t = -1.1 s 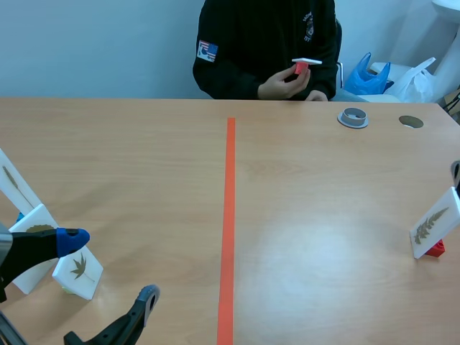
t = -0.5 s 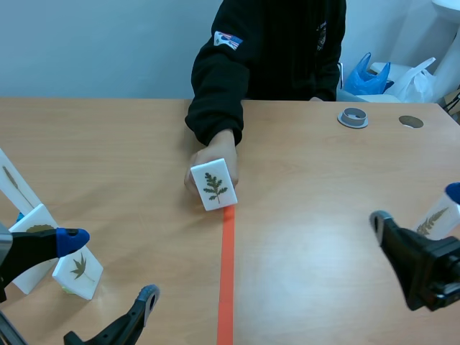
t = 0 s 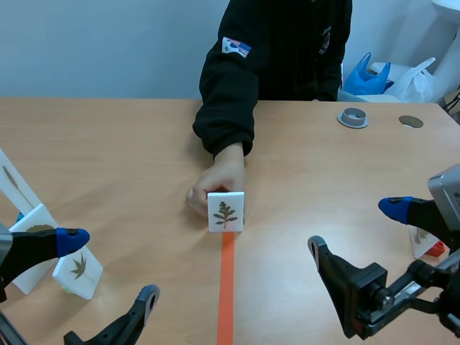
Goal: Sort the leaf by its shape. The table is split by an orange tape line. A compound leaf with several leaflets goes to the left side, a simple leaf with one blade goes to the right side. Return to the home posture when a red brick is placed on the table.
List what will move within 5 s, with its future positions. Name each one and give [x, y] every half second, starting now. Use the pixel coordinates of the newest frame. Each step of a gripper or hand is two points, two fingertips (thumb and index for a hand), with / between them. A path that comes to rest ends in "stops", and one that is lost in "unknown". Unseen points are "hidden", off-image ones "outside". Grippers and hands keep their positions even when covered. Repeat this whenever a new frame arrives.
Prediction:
white card with lobed oak leaf: [226, 211] [226, 211] [226, 211] [226, 211] [222, 211] [218, 210] [243, 200] [304, 172] [410, 200] [441, 232] [449, 269]
hand on the left: [219, 197]/[205, 211] [268, 115]/[223, 121] [293, 97]/[301, 101] [294, 98]/[302, 103] [300, 98]/[308, 104] [306, 99]/[314, 105] [314, 99]/[322, 104] [318, 98]/[326, 103] [306, 96]/[314, 102] [293, 96]/[302, 101] [282, 96]/[290, 101]
hand on the right: [312, 102]/[318, 105] [310, 101]/[317, 104] [305, 101]/[313, 103] [319, 101]/[327, 104] [374, 96]/[379, 99] [417, 95]/[420, 98] [391, 102]/[397, 105] [392, 102]/[397, 106] [439, 101]/[446, 105] [382, 102]/[392, 106] [336, 101]/[347, 104]
robot's right gripper: [317, 240]/[382, 207] [315, 208]/[375, 182] [260, 206]/[307, 180] [199, 226]/[243, 194] [202, 227]/[226, 208] [215, 212]/[219, 209] [231, 180]/[234, 178] [302, 165]/[306, 163] [413, 191]/[417, 190] outside [459, 257]/outside

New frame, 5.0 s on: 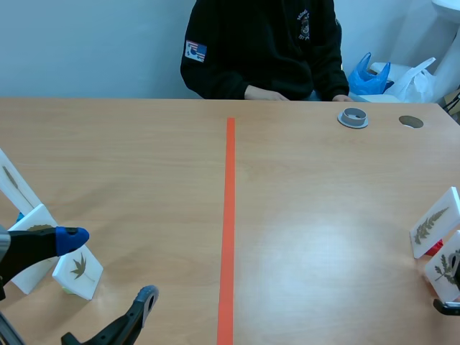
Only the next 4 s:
red and green toy brick flower: hidden [330, 100] [328, 98] [323, 80] [250, 165] [227, 203] [226, 210] stops
hand on the left: [282, 96]/[290, 101] [311, 95]/[305, 101] [326, 93]/[331, 101] [330, 75]/[327, 91] [256, 156]/[234, 172] [230, 199]/[204, 212] [235, 192]/[189, 205] [247, 153]/[214, 163] [260, 108]/[249, 114]
hand on the right: [336, 101]/[347, 104] [321, 99]/[335, 101] [317, 95]/[333, 101] [317, 91]/[325, 99] [306, 99]/[313, 102] outside outside outside [295, 101]/[305, 104]
robot's right gripper: [459, 257]/outside [446, 256]/outside [458, 233]/outside [453, 208]/outside [332, 232]/[399, 201] [292, 249]/[360, 215] stops

